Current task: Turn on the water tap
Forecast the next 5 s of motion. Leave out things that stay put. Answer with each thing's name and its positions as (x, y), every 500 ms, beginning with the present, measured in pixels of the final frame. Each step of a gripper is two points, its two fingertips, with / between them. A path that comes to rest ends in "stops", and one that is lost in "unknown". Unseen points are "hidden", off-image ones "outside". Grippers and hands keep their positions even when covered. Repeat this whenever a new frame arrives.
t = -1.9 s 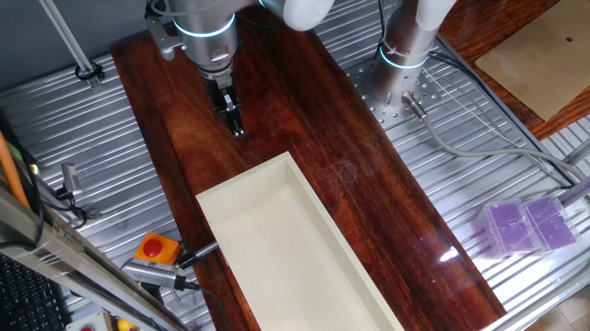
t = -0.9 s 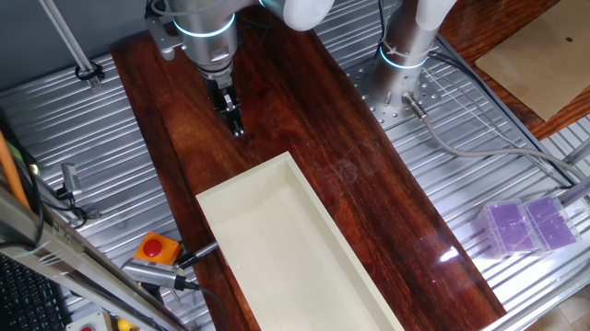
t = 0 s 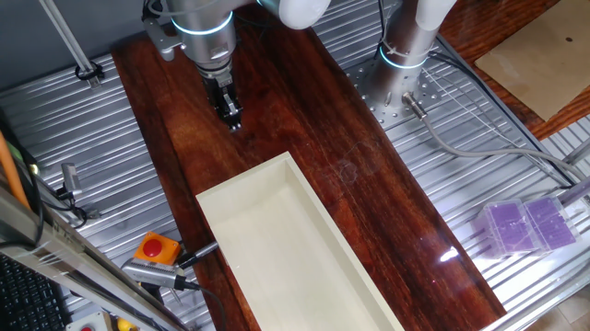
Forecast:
gripper: (233, 128)/(223, 113) (231, 122)/(228, 119) (230, 120)/(230, 120) (230, 120)/(230, 120) (249, 131)/(249, 131) (258, 138)/(258, 138) (257, 138)/(257, 138) (261, 145)/(261, 145) (261, 146)/(261, 146) (266, 152)/(266, 152) (267, 158)/(267, 158)

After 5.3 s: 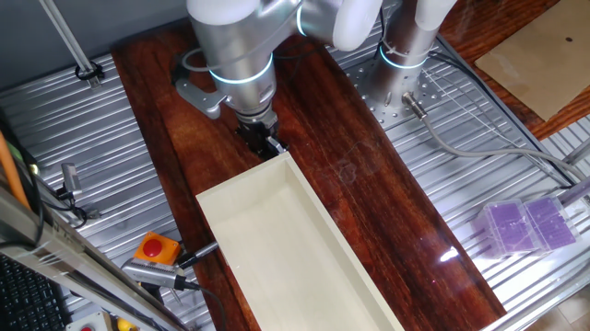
gripper: (267, 160)/(267, 160) (267, 166)/(267, 166) (267, 166)/(267, 166) (266, 166)/(266, 166) (264, 168)/(264, 168) (259, 171)/(259, 171) (252, 177)/(252, 177) (251, 182)/(251, 182) stops

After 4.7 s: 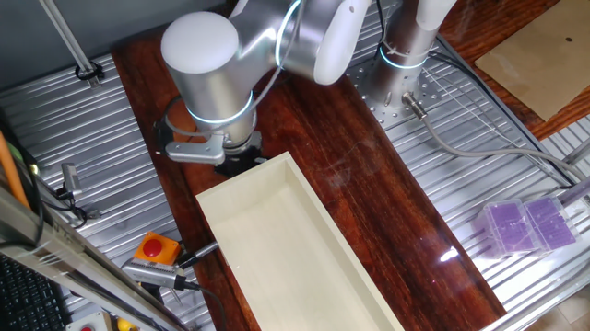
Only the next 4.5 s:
gripper: (250, 183)/(250, 183) (251, 187)/(251, 187) (250, 191)/(250, 191) (250, 193)/(250, 193) (249, 189)/(249, 189) (245, 171)/(245, 171) (245, 165)/(245, 165) (245, 164)/(245, 164) (235, 144)/(235, 144) (235, 147)/(235, 147)

